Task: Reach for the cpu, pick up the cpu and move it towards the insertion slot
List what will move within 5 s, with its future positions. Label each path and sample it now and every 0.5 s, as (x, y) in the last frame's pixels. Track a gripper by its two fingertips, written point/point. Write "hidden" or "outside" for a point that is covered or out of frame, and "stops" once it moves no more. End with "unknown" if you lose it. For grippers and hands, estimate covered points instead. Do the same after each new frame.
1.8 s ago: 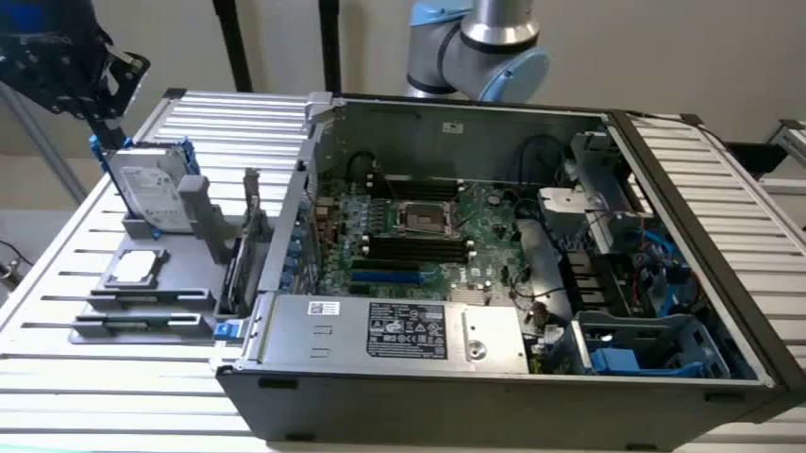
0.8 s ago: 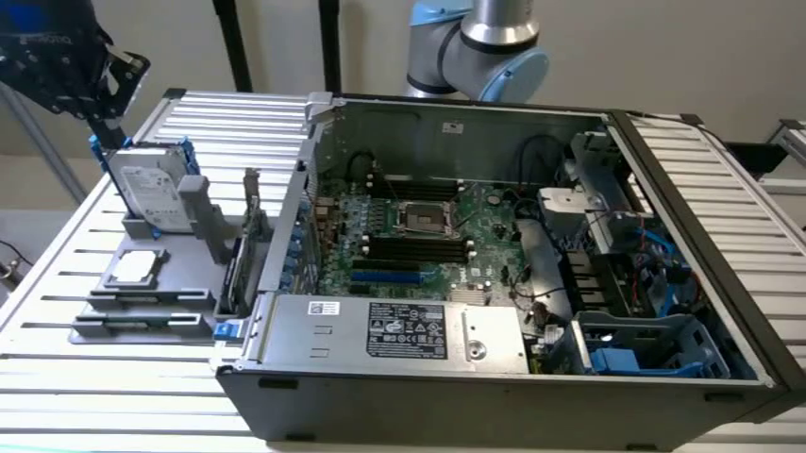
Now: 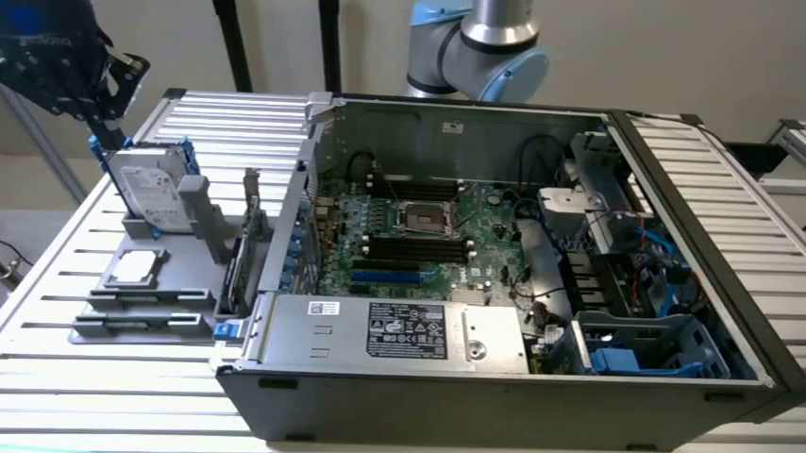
gripper: (116, 145)/(116, 145) (107, 152)/(106, 152) (88, 158)/(87, 158) (74, 166)/(74, 166) (72, 169)/(72, 169) (80, 169)/(64, 169) (90, 168)/(52, 167) (96, 167)/(44, 166) (98, 168)/(42, 166) (102, 174)/(47, 173) (107, 182)/(53, 180)

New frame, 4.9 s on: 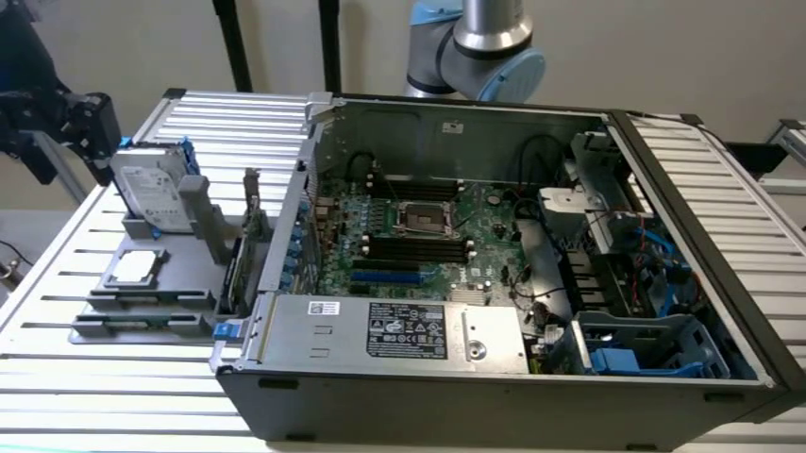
gripper: (106, 180)/(52, 179) (112, 189)/(58, 187) (116, 197)/(62, 195) (119, 204)/(66, 202) (123, 209)/(71, 208) (126, 215)/(75, 214) (130, 220)/(79, 220) (133, 225)/(83, 225) (136, 230)/(87, 230) (139, 235)/(90, 236) (142, 240)/(94, 241)

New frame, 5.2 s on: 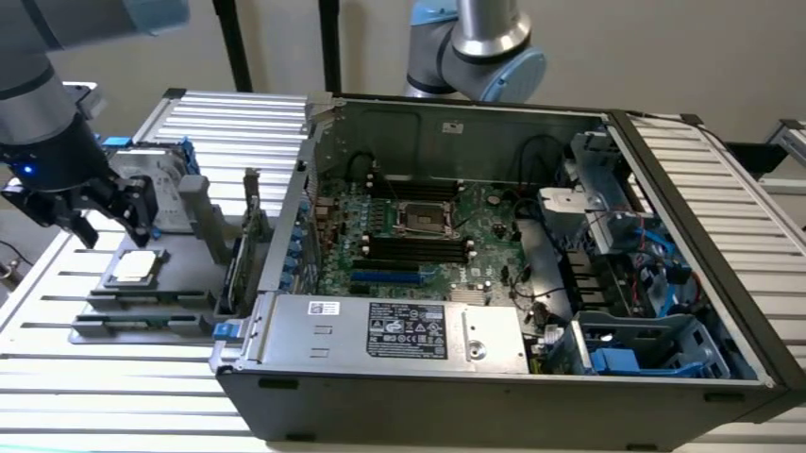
gripper: (143, 242)/(95, 243) (146, 247)/(99, 248) (149, 251)/(102, 252) (151, 256)/(105, 257) (154, 260)/(109, 261) stops

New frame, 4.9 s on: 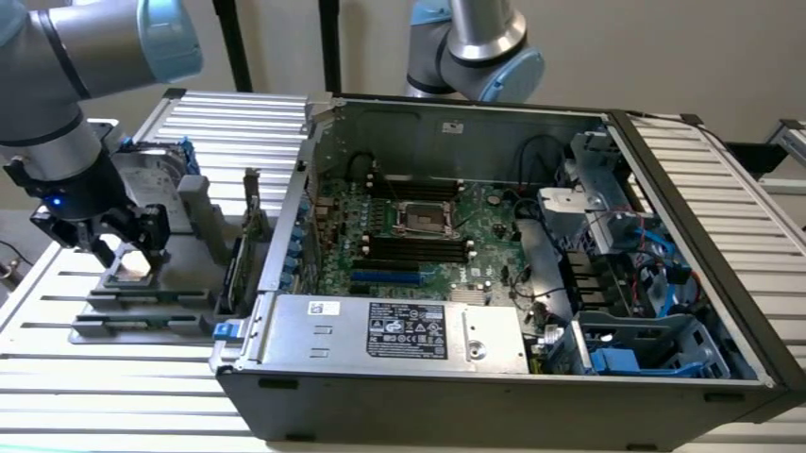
silver square CPU: (133, 266) (133, 266) (133, 266) (133, 266) (133, 266) (133, 266) (133, 266) (133, 266) (131, 261) (125, 251) (119, 241)
gripper: (156, 262)/(112, 262) (157, 263)/(113, 263) (157, 264)/(114, 264) (158, 264)/(115, 264) (159, 264)/(115, 264) (155, 265)/(119, 265) (155, 265)/(120, 265) (155, 265)/(120, 265) (154, 263)/(119, 264) (149, 255)/(113, 255) (142, 244)/(105, 244)

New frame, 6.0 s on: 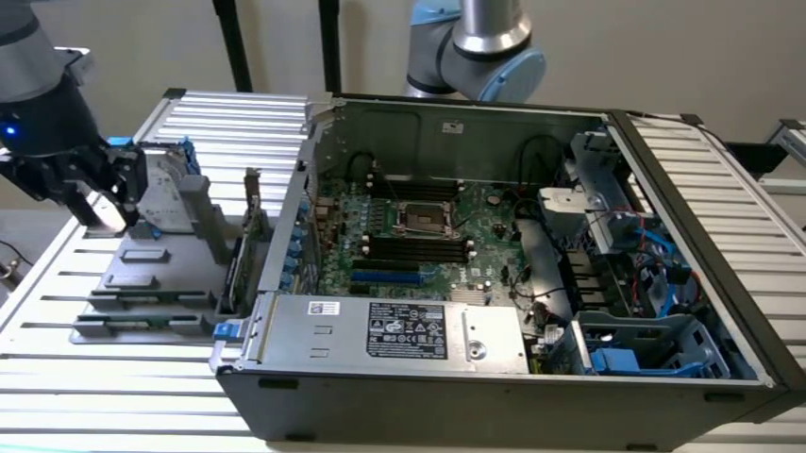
silver square CPU: (107, 220) (113, 208) (120, 195) (126, 182) (138, 168) (154, 156) (175, 150) (198, 148) (222, 147) (246, 146) (269, 147)
gripper: (132, 220)/(91, 220) (132, 207)/(90, 207) (141, 195)/(98, 194) (153, 181)/(109, 181) (167, 167)/(121, 166) (185, 153)/(138, 152) (206, 148)/(159, 147) (229, 145)/(182, 144) (253, 145)/(206, 143) (276, 145)/(230, 144) (299, 145)/(253, 144)

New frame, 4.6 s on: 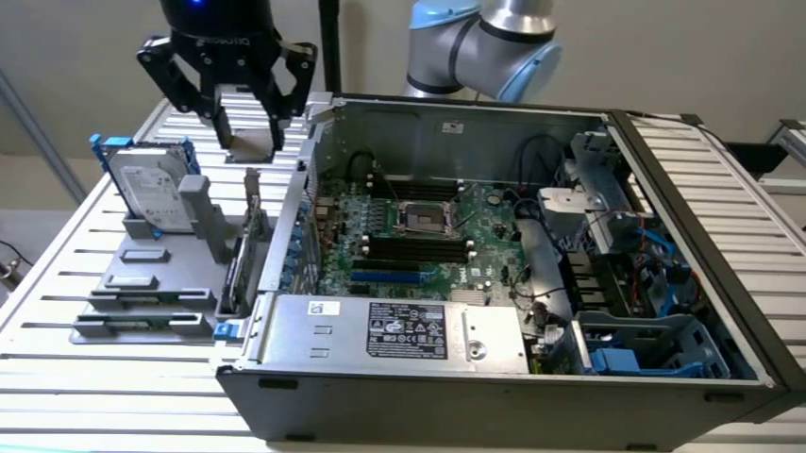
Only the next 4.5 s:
silver square CPU: (251, 146) (274, 147) (298, 148) (321, 148) (344, 151) (366, 154) (388, 156) (410, 159) (421, 154) (426, 150)
gripper: (280, 145)/(234, 144) (303, 145)/(258, 144) (326, 147)/(281, 145) (348, 149)/(304, 148) (371, 153)/(327, 152) (393, 157)/(350, 156) (414, 162)/(372, 161) (433, 162)/(392, 161) (444, 155)/(404, 154) (445, 145)/(406, 144)

